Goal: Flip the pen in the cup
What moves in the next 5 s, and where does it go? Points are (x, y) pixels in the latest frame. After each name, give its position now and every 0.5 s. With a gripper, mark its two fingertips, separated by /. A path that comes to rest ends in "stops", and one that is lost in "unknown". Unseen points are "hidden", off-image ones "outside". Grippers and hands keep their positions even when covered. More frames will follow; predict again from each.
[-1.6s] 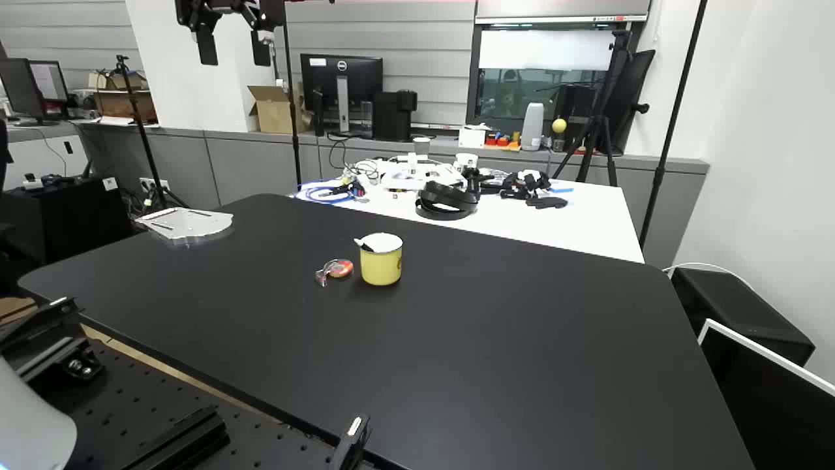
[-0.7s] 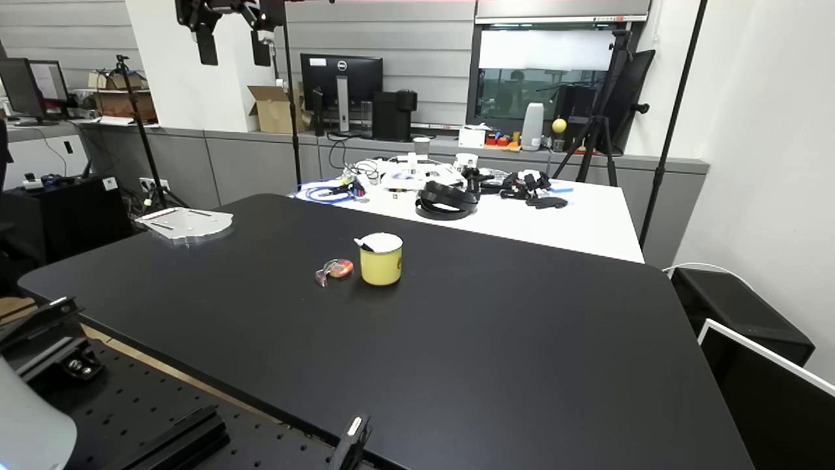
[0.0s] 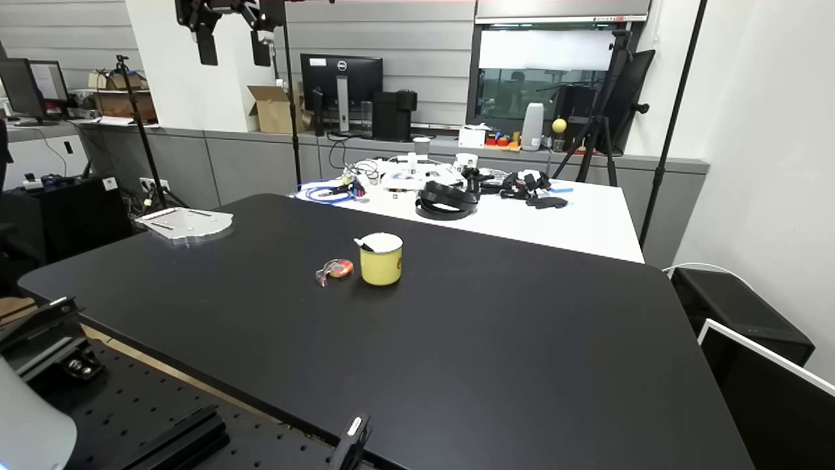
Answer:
gripper: (263, 64)/(214, 63) (282, 69)/(234, 69) (333, 91)/(289, 91) (371, 133)/(334, 135) (375, 170)/(349, 173) (374, 200)/(353, 200) (378, 226)/(358, 221) (374, 238)/(355, 229) (370, 244)/(353, 235) (360, 250)/(352, 246) (355, 246)/(352, 245)

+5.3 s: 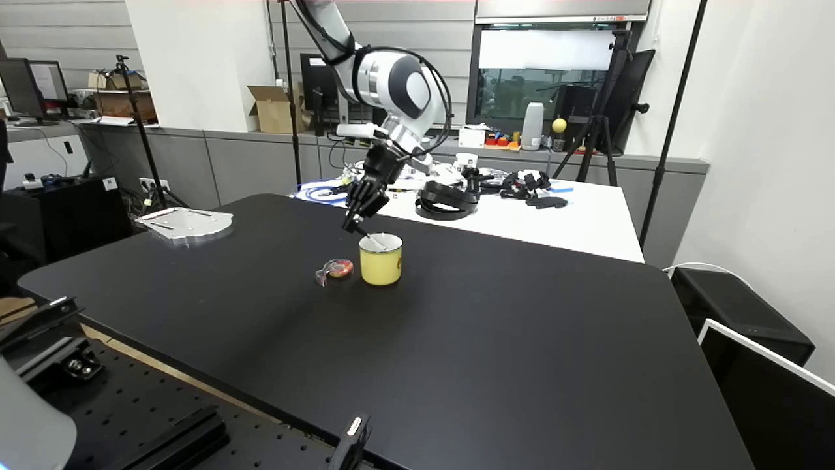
black and white pen: (369, 238) (355, 197) (318, 182) (306, 193) (305, 213) (315, 240) (311, 257) stops
gripper: (349, 232)/(347, 230) (333, 189)/(330, 187) (304, 182)/(300, 182) (282, 194)/(278, 193) (294, 224)/(291, 223) (305, 253)/(302, 252) (307, 255)/(293, 251) (315, 222)/(286, 216) (318, 210)/(286, 206) (325, 220)/(293, 215) (332, 233)/(301, 228)

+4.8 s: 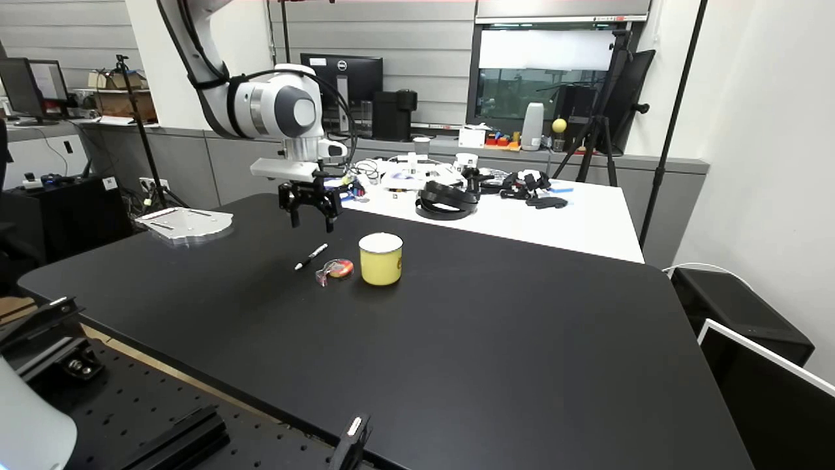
black and white pen: (311, 257) (311, 257) (311, 257) (310, 257) (311, 253) (317, 241) (328, 213) (355, 196) (377, 199) (388, 211) (392, 218)
gripper: (329, 230)/(298, 225) (334, 233)/(304, 229) (334, 244)/(304, 239) (327, 250)/(310, 248) (324, 248)/(319, 248) (334, 237)/(329, 236) (344, 206)/(339, 206) (373, 186)/(368, 185) (397, 186)/(392, 185) (410, 193)/(405, 191) (414, 202)/(409, 200)

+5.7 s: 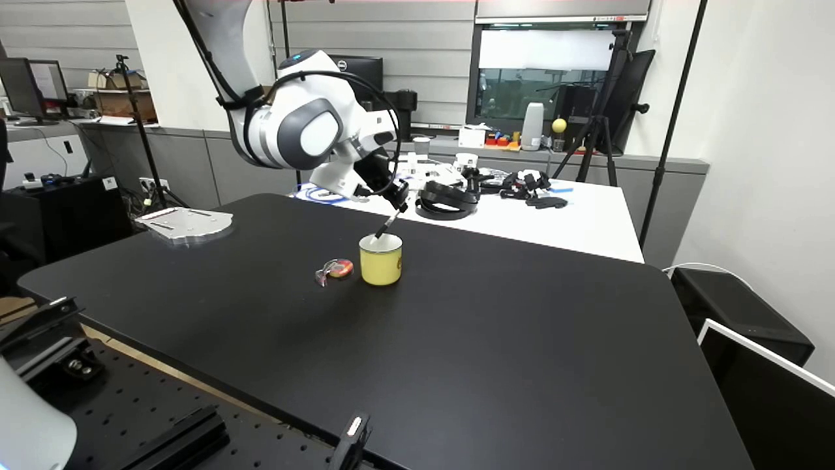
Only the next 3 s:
black and white pen: (386, 226) (379, 226) (379, 231) (380, 235) (381, 239) (385, 247) (385, 249)
gripper: (404, 207)/(400, 206) (396, 209)/(392, 207) (397, 214)/(392, 212) (397, 218)/(393, 216) (397, 222)/(393, 221) (402, 223)/(387, 218) (406, 190)/(381, 183)

